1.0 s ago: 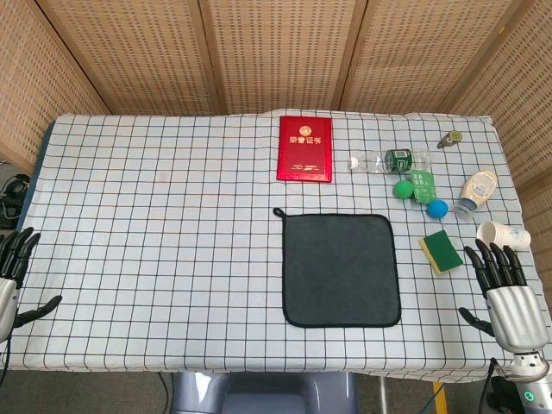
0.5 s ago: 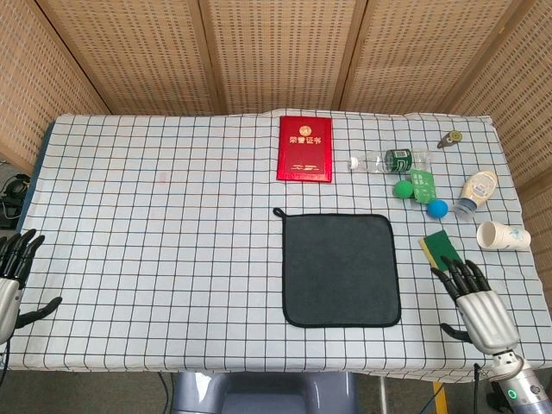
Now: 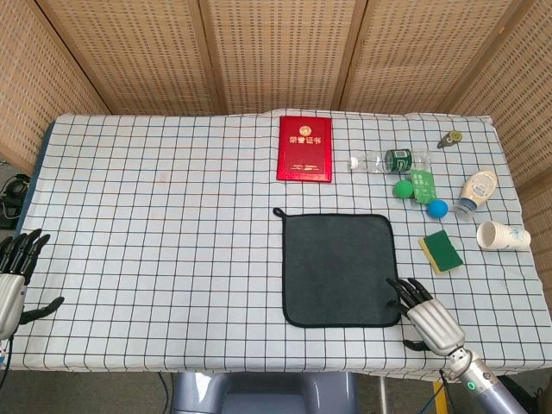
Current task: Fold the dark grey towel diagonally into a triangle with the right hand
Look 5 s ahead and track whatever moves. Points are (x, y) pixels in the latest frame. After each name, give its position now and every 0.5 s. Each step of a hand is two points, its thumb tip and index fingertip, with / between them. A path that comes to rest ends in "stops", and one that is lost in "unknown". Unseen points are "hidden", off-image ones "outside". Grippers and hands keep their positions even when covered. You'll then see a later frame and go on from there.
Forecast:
dark grey and yellow towel: (340, 270) (340, 270) (340, 270) (340, 270) (340, 269) (340, 269) (338, 267) (334, 263) (329, 259) (326, 255) (324, 253)
left robot hand: (63, 298)/(49, 235) (64, 298)/(51, 235) (65, 298)/(52, 235) (64, 298)/(50, 235) (64, 298)/(50, 235) (64, 298)/(51, 235) (64, 298)/(51, 234) (62, 295)/(48, 231) (57, 291)/(40, 227) (55, 288)/(36, 225) (53, 286)/(34, 223)
right robot hand: (404, 342)/(387, 304) (398, 333)/(383, 302) (396, 328)/(382, 297) (392, 320)/(383, 293) (392, 313)/(387, 294) (393, 308)/(388, 296) (386, 298)/(382, 287) (364, 267)/(358, 255) (340, 242)/(332, 228) (320, 230)/(312, 215) (310, 224)/(302, 208)

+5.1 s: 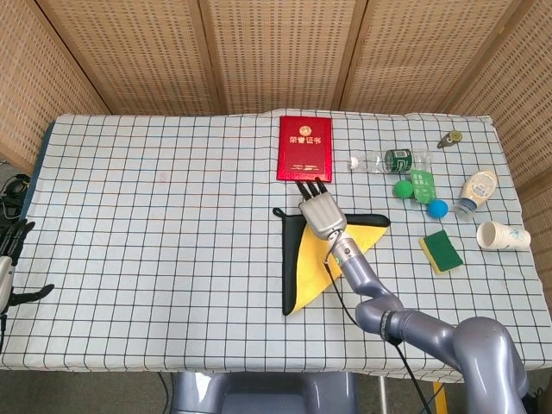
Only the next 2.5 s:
right robot hand: (309, 223)/(300, 207) (297, 223)/(287, 210) (292, 224)/(281, 212) (290, 222)/(279, 201) (288, 217)/(275, 188) (383, 251)/(367, 196)

